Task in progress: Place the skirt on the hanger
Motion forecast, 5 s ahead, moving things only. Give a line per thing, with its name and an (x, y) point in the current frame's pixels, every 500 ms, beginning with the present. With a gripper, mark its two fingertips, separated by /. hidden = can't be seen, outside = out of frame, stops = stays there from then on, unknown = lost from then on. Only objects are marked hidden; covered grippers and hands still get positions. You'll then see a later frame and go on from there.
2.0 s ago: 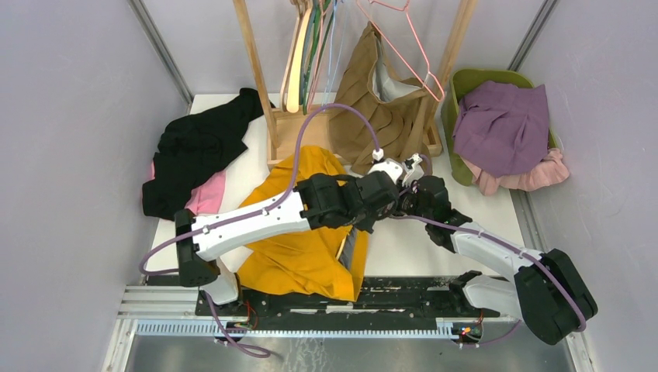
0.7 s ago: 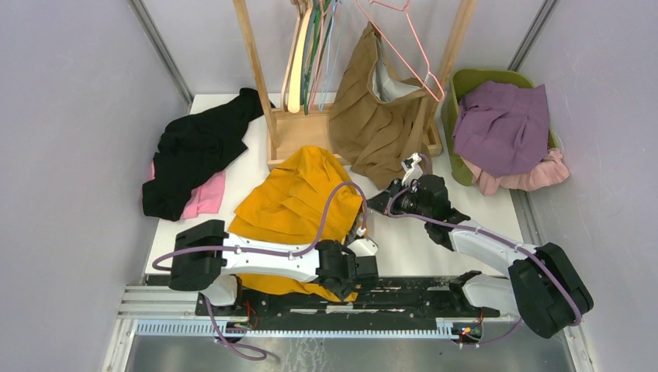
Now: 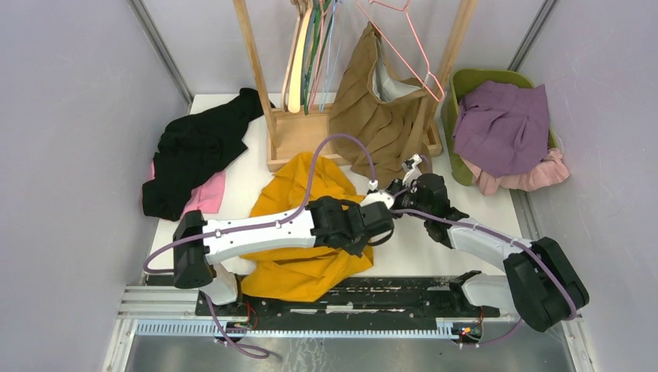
yellow pleated skirt: (307, 232) (313, 254) (305, 246) (301, 236) (298, 232) (294, 234) (290, 233) stops
wooden hanger with metal hook: hidden hidden (353, 219) (346, 218) (342, 220) (340, 219) (336, 218) (335, 219) stops
robot's left gripper: (354, 243)/(354, 243) (357, 229)/(357, 229) (338, 215)/(338, 215) (322, 205)/(322, 205) (317, 202)/(324, 204) (310, 191)/(325, 195) (299, 205)/(312, 209) (296, 210)/(309, 214) stops
robot's right gripper: (364, 205)/(364, 205) (361, 202)/(361, 202) (364, 203)/(364, 203) (362, 213)/(362, 213) (359, 216)/(359, 216) (356, 211)/(356, 211) (349, 206)/(350, 207) (356, 203)/(362, 203) (334, 230)/(340, 230) (328, 230)/(335, 231) (319, 231)/(326, 232)

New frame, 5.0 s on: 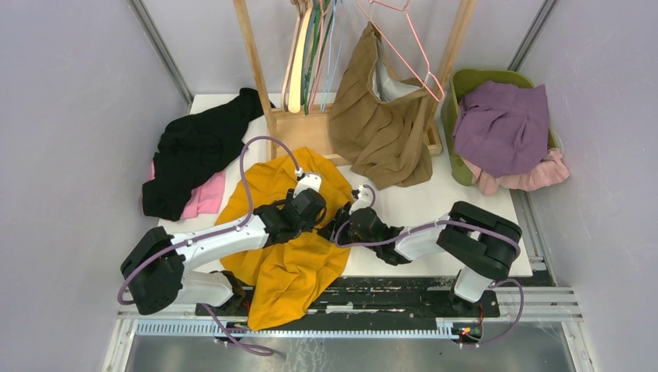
yellow pleated skirt: (289, 231) (300, 233) (315, 236) (346, 235) (381, 213) (395, 207) (390, 166) (382, 117) (375, 96) (369, 78) (366, 77)
wooden hanger with metal hook: (331, 221) (337, 210) (345, 194) (366, 170) (391, 152) (395, 143) (394, 100) (394, 50) (386, 25) (380, 6) (379, 7)
robot's left gripper: (296, 213)/(309, 217) (296, 212)/(309, 216) (296, 193)/(311, 196) (303, 186)/(318, 189) (295, 180)/(310, 183) (289, 176)/(305, 179) (278, 179)/(295, 182) (266, 187)/(283, 190) (274, 189)/(291, 193) (277, 191)/(293, 195) (280, 195)/(296, 199)
robot's right gripper: (319, 231)/(326, 232) (324, 231)/(324, 231) (345, 217)/(345, 217) (367, 189)/(367, 189) (395, 166)/(395, 166) (406, 160)/(406, 160) (392, 104)/(392, 104) (397, 60)/(397, 60) (388, 28)/(388, 28) (388, 11)/(388, 11) (383, 19)/(385, 19)

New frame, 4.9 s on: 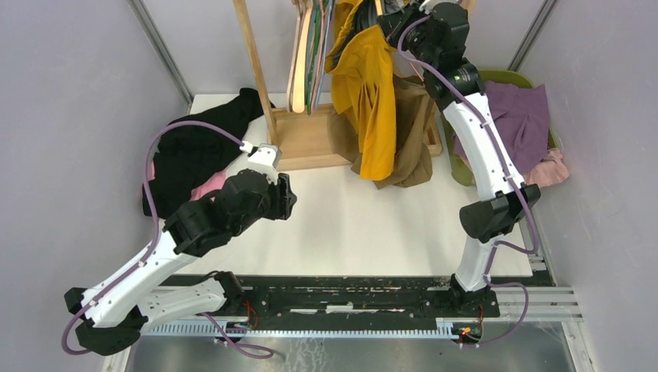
yellow pleated skirt: (367, 74) (365, 84) (371, 90) stops
wooden hanger with metal hook: (379, 6) (378, 10) (381, 18) stops
robot's left gripper: (279, 193)/(295, 197) (283, 194)/(299, 198) (285, 193)/(301, 197) (282, 187)/(313, 194) (285, 171)/(316, 177) (256, 163)/(284, 159) (233, 189)/(259, 180) (229, 188)/(255, 183) (230, 176)/(257, 172) (227, 178)/(254, 175) (220, 181)/(247, 174)
robot's right gripper: (384, 17)/(384, 17) (382, 18)/(394, 22) (386, 12)/(402, 16) (394, 21)/(424, 24) (394, 119)/(424, 115) (446, 134)/(478, 141) (455, 181)/(484, 191) (444, 184)/(472, 190) (443, 178)/(472, 184) (435, 175)/(463, 178) (436, 176)/(464, 179)

